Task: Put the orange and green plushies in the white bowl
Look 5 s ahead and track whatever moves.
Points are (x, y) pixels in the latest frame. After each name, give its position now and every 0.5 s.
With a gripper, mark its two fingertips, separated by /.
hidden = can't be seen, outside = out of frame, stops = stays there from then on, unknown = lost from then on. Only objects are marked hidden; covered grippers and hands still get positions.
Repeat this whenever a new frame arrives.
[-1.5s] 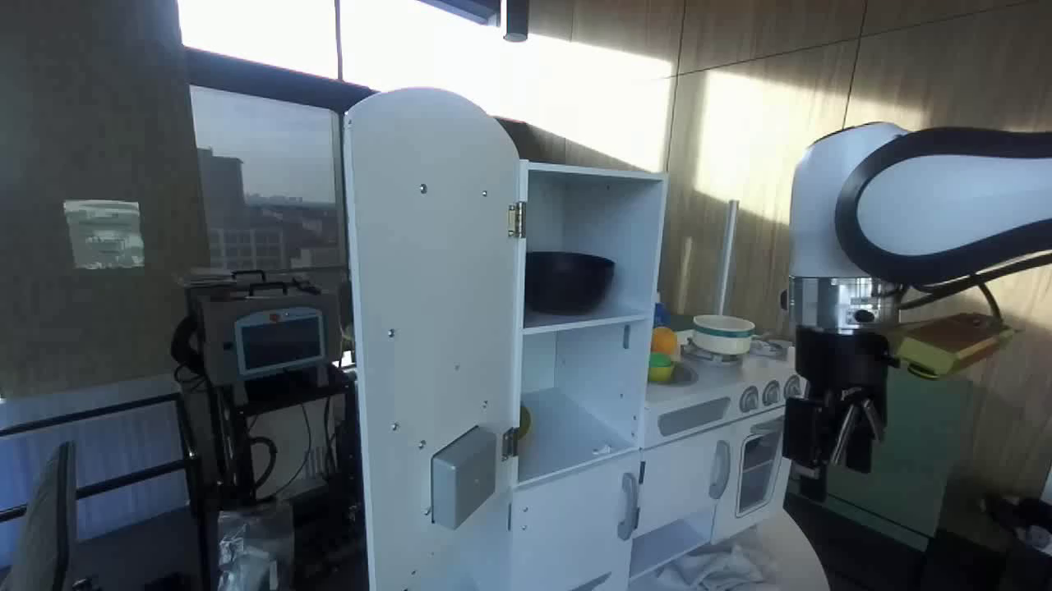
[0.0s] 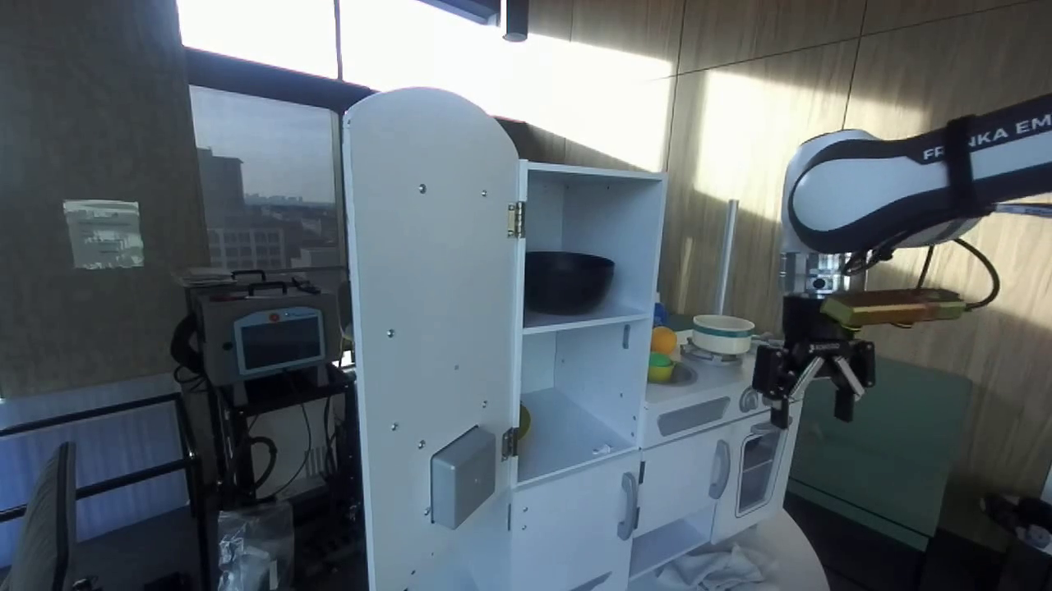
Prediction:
gripper: (839, 418)/(780, 425) (769, 367)/(715, 367) (752, 355)/(703, 359) (738, 352)/(689, 356) (731, 364)/(683, 367) (722, 349)/(676, 348) (703, 350)/(660, 343) (707, 346)/(665, 338) (696, 326)/(657, 316) (687, 326)/(649, 316) (682, 343)/(644, 334)

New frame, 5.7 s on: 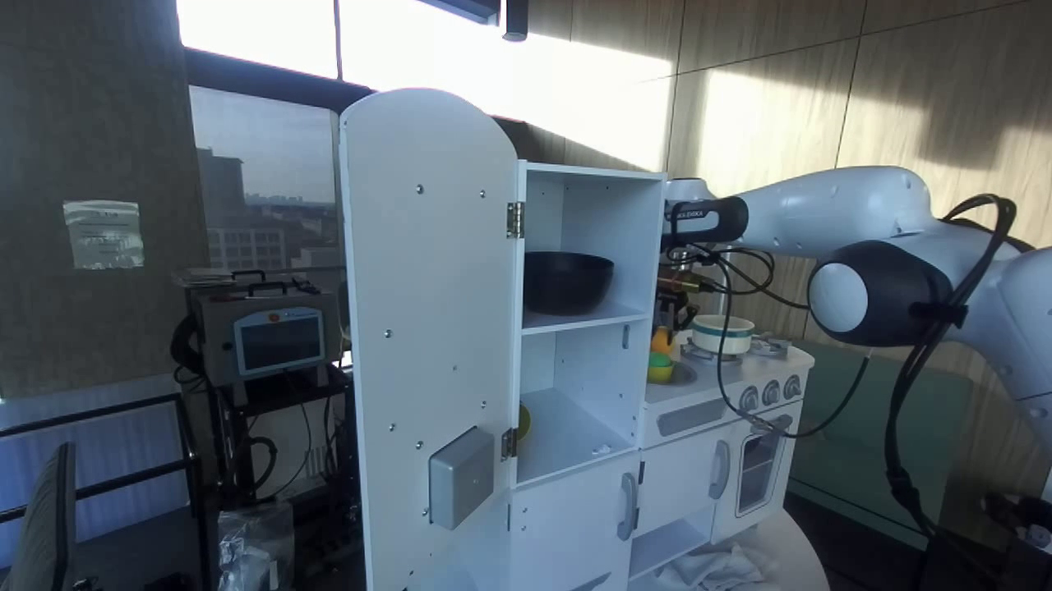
orange plush toy: (661, 341) (667, 331) (692, 305) (722, 306) (718, 325) (726, 326) stops
gripper: (670, 343)/(656, 339) (671, 332)/(664, 330) (702, 296)/(694, 294) (730, 305)/(722, 304) (722, 325)/(714, 323) (738, 316)/(708, 311) (716, 295)/(676, 279) (679, 317)/(637, 298) (679, 350)/(635, 334) (685, 355)/(643, 340) (687, 358)/(646, 346)

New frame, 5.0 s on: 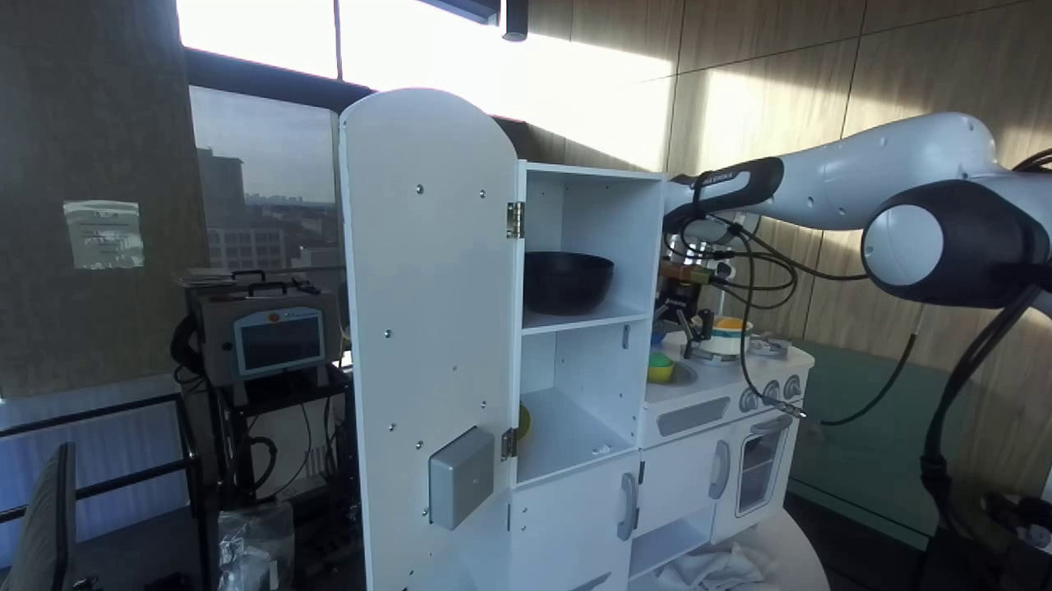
green plush toy: (657, 364) (657, 364) (657, 364) (657, 363) (660, 354) (684, 329) (713, 307) (724, 308) (714, 311) stops
gripper: (687, 358)/(646, 346) (683, 354)/(644, 343) (674, 361)/(646, 353) (662, 359)/(656, 357) (667, 350)/(664, 349) (688, 315)/(684, 313) (729, 298)/(726, 297) (738, 299)/(735, 298) (726, 304)/(722, 302) (734, 308)/(712, 297) (741, 302)/(710, 286)

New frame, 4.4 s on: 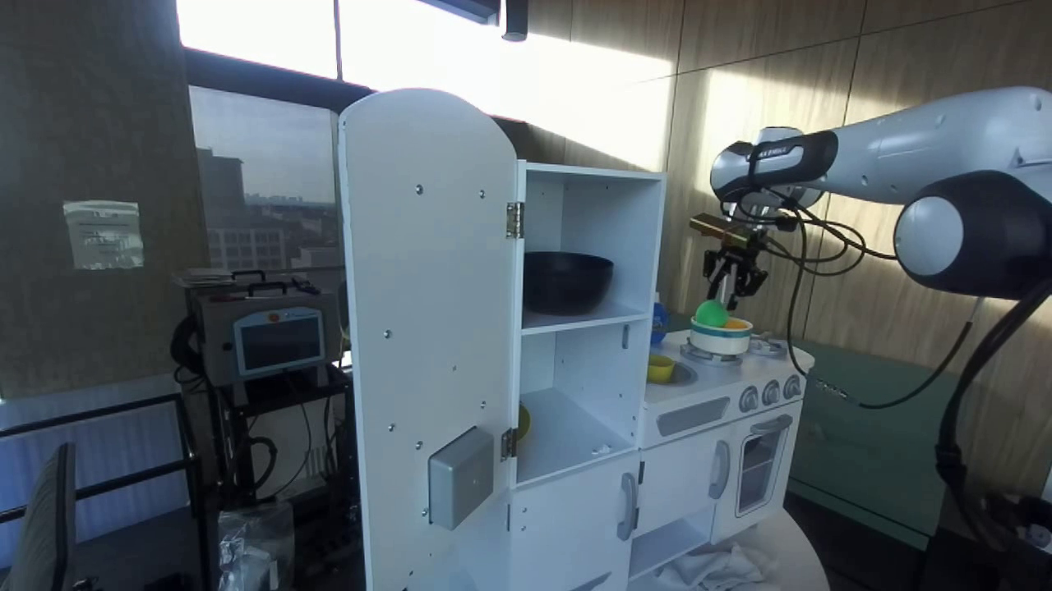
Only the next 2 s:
gripper: (731, 310)/(713, 300) (741, 301)/(710, 285) (731, 305)/(701, 287) (717, 292)/(690, 274) (705, 272)/(677, 253)

